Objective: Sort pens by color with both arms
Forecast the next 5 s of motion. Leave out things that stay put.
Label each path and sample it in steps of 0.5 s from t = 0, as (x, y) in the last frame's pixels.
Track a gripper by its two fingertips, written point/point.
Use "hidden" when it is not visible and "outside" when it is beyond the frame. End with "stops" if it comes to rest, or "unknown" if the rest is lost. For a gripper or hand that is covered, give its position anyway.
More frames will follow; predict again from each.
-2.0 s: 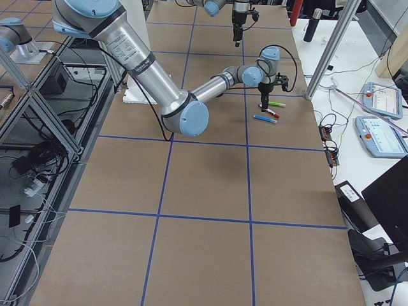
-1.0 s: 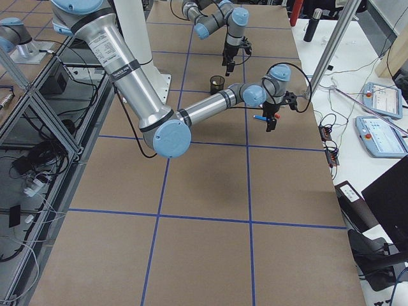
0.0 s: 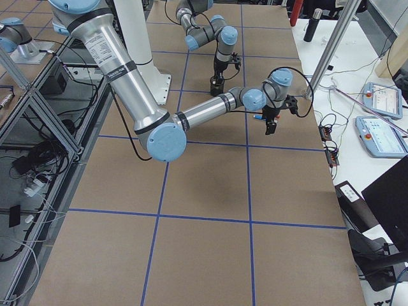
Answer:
yellow pen: (217, 86) (217, 86) (217, 86) (218, 80) (218, 73) (226, 70) (240, 71) (251, 71) hidden hidden hidden
robot's left gripper: (215, 79)/(216, 86) (214, 81)/(214, 86) (214, 83)/(214, 85) (213, 81)/(213, 83) (212, 72)/(213, 74) (213, 55)/(213, 57) (226, 54)/(226, 55) (247, 68)/(247, 69) (263, 83)/(262, 84) (268, 88)/(268, 90) (267, 85)/(266, 91)

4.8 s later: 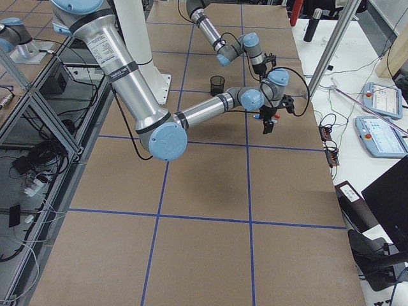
robot's left gripper: (267, 87)/(267, 92) (264, 78)/(263, 85) (254, 57)/(253, 64) (250, 23)/(246, 30) (249, 0)/(243, 7) outside outside stops
robot's right gripper: (261, 119)/(265, 133) (260, 120)/(264, 135) (261, 134)/(267, 149) (256, 167)/(262, 186) (244, 196)/(250, 218) (240, 203)/(244, 225) (244, 199)/(247, 222) (243, 199)/(246, 222) (244, 198)/(247, 221) (247, 191)/(250, 214) (247, 190)/(249, 213)

